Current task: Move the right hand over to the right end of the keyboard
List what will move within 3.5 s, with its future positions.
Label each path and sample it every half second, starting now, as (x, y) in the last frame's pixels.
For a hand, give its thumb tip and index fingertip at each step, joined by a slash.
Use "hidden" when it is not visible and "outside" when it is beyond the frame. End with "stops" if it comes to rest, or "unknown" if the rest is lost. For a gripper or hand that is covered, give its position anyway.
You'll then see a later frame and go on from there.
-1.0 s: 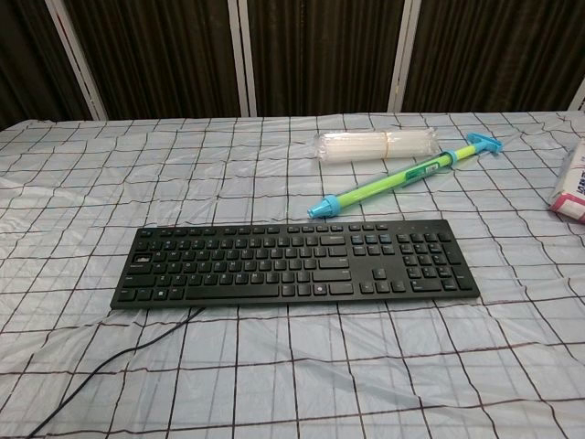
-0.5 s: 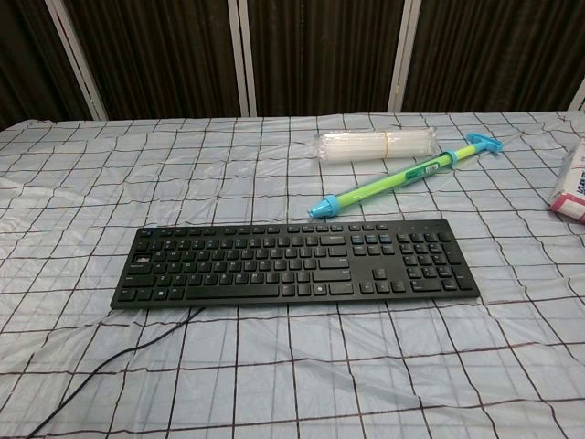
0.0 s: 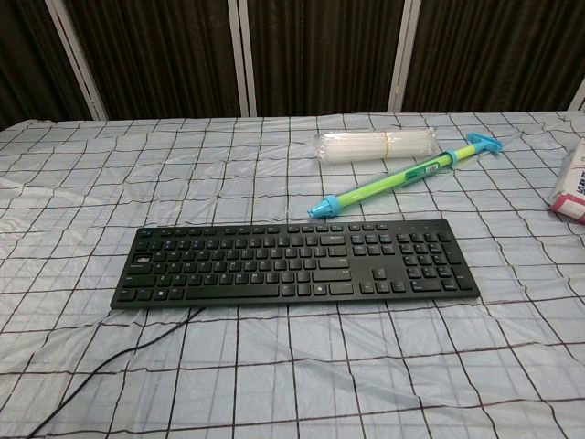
right robot hand: outside outside (497, 252)/(473, 214) (483, 259)/(460, 224) (471, 266)/(450, 233) (465, 269)/(446, 237) (473, 237)/(451, 203) (562, 153)/(541, 120)

